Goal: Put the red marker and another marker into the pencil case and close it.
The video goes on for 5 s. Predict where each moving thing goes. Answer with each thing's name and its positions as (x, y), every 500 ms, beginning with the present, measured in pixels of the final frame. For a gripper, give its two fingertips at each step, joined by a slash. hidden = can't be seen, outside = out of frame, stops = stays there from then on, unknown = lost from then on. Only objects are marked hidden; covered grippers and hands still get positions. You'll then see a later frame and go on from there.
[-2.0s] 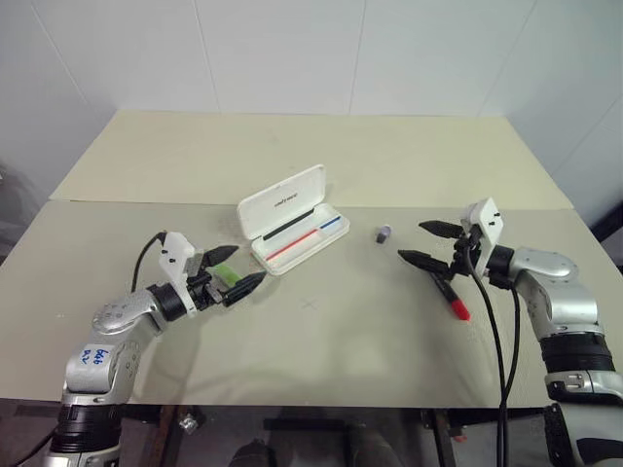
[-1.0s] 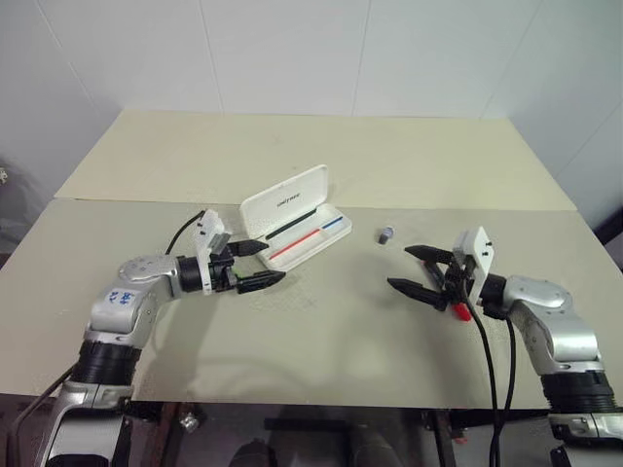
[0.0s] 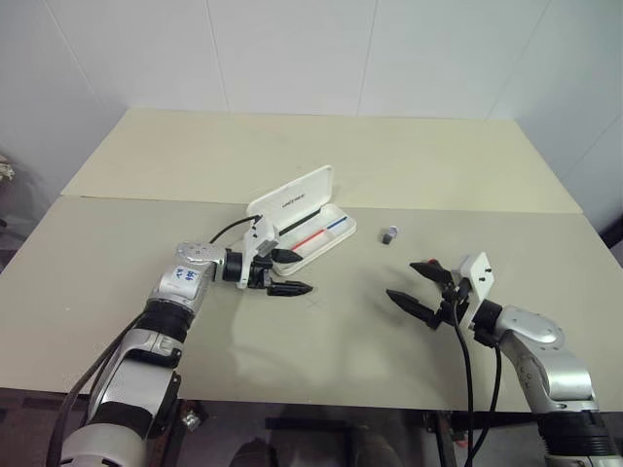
white pencil case: (301, 220) (301, 220) (301, 220) (302, 219) (303, 217) (302, 213) (296, 205) (297, 209) (306, 241) (314, 272) (317, 279)
left gripper: (304, 258)/(313, 288) (307, 257)/(317, 290) (313, 251)/(319, 287) (315, 251)/(321, 282) (317, 250)/(325, 274) (312, 250)/(317, 262) (295, 246)/(299, 256) (288, 255)/(292, 264) (290, 285)/(293, 293) (293, 314)/(295, 322) (298, 315)/(298, 335)
right gripper: (409, 265)/(386, 290) (410, 264)/(386, 288) (411, 261)/(386, 286) (411, 259)/(386, 285) (411, 257)/(386, 282) (411, 255)/(386, 281) (411, 254)/(386, 279) (415, 255)/(394, 283) (427, 257)/(409, 290) (439, 258)/(425, 297) (434, 258)/(419, 297)

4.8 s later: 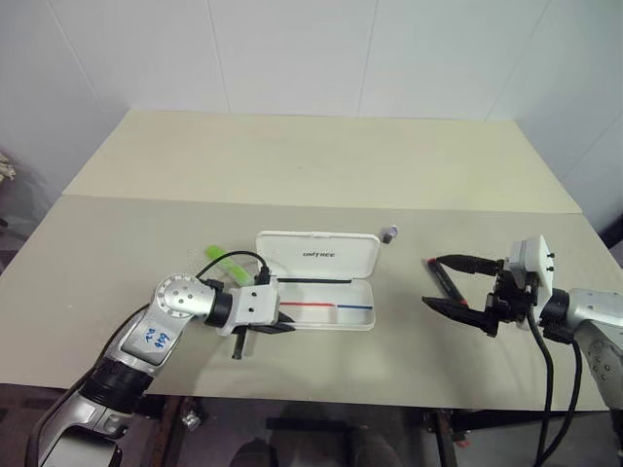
black marker with red cap: (453, 292) (453, 292) (453, 292) (450, 291) (448, 289) (449, 285) (438, 222) (375, 219) (311, 267) (297, 279) (308, 284)
left gripper: (294, 321)/(296, 329) (305, 306)/(302, 345) (315, 303)/(315, 353) (302, 278)/(309, 329) (285, 257)/(297, 309) (266, 253)/(277, 306) (245, 248)/(259, 298) (228, 251)/(243, 299) (213, 262)/(230, 309) (198, 269)/(217, 315) (196, 266)/(216, 312)
right gripper: (435, 259)/(422, 299) (431, 256)/(416, 294) (427, 260)/(413, 295) (447, 267)/(425, 294) (460, 272)/(434, 292) (453, 273)/(436, 284) (439, 214)/(426, 221) (373, 212)/(365, 224) (307, 259)/(305, 275) (292, 271)/(291, 286) (298, 267)/(291, 287)

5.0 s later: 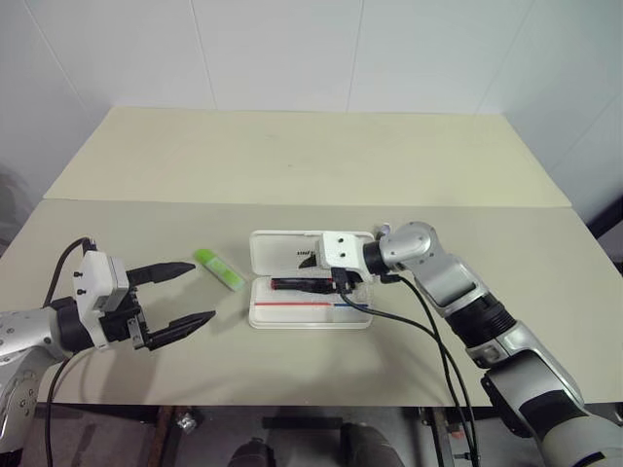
green highlighter: (220, 270) (221, 270) (222, 269) (225, 269) (228, 268) (226, 267) (222, 266) (217, 263) (243, 277) (269, 291) (282, 307)
left gripper: (196, 266)/(216, 312) (187, 254)/(214, 290) (178, 242)/(213, 267) (170, 234)/(211, 248) (190, 247)/(229, 249) (201, 251)/(234, 250) (205, 249)/(230, 250) (208, 243)/(227, 246) (247, 257)/(260, 267) (286, 271)/(294, 289) (302, 291)/(305, 313)
right gripper: (298, 267)/(291, 287) (312, 251)/(307, 278) (326, 235)/(322, 269) (345, 216)/(341, 261) (356, 208)/(348, 254) (361, 204)/(352, 251) (362, 202)/(352, 249) (363, 200)/(352, 246) (386, 213)/(375, 257) (409, 225)/(398, 267) (415, 233)/(401, 273)

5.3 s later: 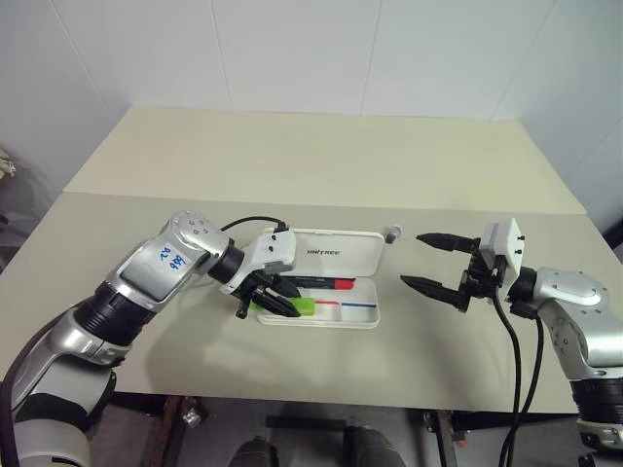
white pencil case: (320, 278) (319, 278) (319, 278) (319, 278) (319, 278) (318, 277) (317, 276) (315, 277) (309, 278) (299, 279) (288, 279)
black marker with red cap: (317, 283) (315, 283) (315, 283) (315, 283) (315, 283) (315, 283) (314, 282) (312, 282) (307, 283) (297, 283) (286, 284)
green highlighter: (282, 306) (305, 293) (310, 298) (310, 304) (307, 310) (302, 310) (301, 309) (298, 310) (293, 312) (283, 313) (274, 313)
small purple and black eraser: (392, 234) (391, 234) (391, 234) (391, 234) (391, 234) (390, 234) (389, 233) (386, 233) (380, 232) (369, 231) (360, 231)
left gripper: (301, 295)/(301, 315) (323, 282)/(321, 303) (328, 288)/(327, 307) (326, 294)/(326, 313) (325, 299)/(324, 322) (328, 290)/(328, 324) (317, 276)/(324, 317) (283, 257)/(297, 305) (264, 247)/(281, 295) (261, 244)/(279, 293) (262, 242)/(281, 290)
right gripper: (416, 236)/(400, 277) (419, 240)/(401, 279) (419, 242)/(400, 281) (420, 244)/(401, 282) (421, 244)/(401, 282) (422, 242)/(402, 278) (416, 234)/(392, 264) (401, 228)/(374, 247) (393, 231)/(367, 242) (383, 231)/(357, 241) (371, 229)/(348, 239)

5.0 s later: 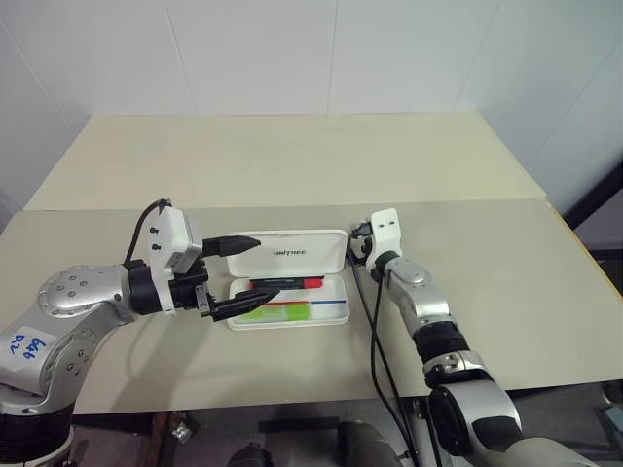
white pencil case: (288, 279) (294, 276) (299, 273) (301, 277) (298, 279) (301, 280) stops
black marker with red cap: (286, 284) (293, 282) (297, 281) (299, 283) (295, 284) (299, 285) stops
green highlighter: (274, 313) (279, 310) (284, 308) (285, 312) (282, 314) (285, 314) stops
small purple and black eraser: (360, 231) (365, 231) (372, 230) (384, 220) (392, 188) (362, 181) (349, 276) (348, 303) (347, 307) (347, 311) (347, 313)
left gripper: (262, 242)/(281, 290) (263, 240)/(282, 288) (264, 238)/(283, 287) (265, 239)/(284, 287) (264, 240)/(280, 290) (255, 254)/(271, 304) (239, 263)/(254, 314) (230, 273)/(243, 326) (229, 266)/(244, 317) (227, 258)/(244, 308) (225, 242)/(238, 276)
right gripper: (371, 229)/(348, 239) (371, 229)/(353, 236) (376, 228)/(364, 234) (388, 216)/(378, 223) (395, 185)/(386, 192) (363, 175)/(353, 185) (348, 269)/(345, 284) (346, 296)/(343, 310) (343, 279)/(342, 306) (341, 262)/(341, 302) (348, 244)/(348, 292)

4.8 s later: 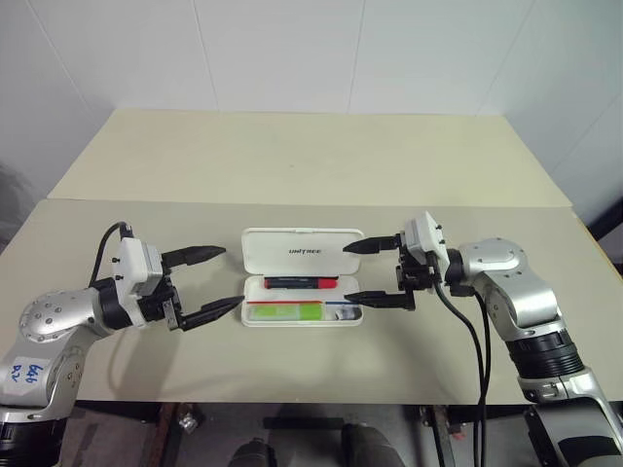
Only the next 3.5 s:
white pencil case: (303, 277) (306, 277) (308, 280) (309, 288) (309, 296) stops
left gripper: (227, 249)/(245, 297) (222, 230)/(227, 246) (223, 219)/(224, 222) (251, 245)/(251, 248) (279, 272)/(278, 275) (284, 285)/(283, 291) (278, 284)/(278, 294) (272, 283)/(273, 298)
right gripper: (342, 249)/(344, 297) (357, 237)/(354, 284) (370, 231)/(365, 278) (383, 235)/(379, 280) (397, 239)/(392, 283) (398, 227)/(394, 271) (393, 219)/(387, 261) (387, 210)/(381, 251)

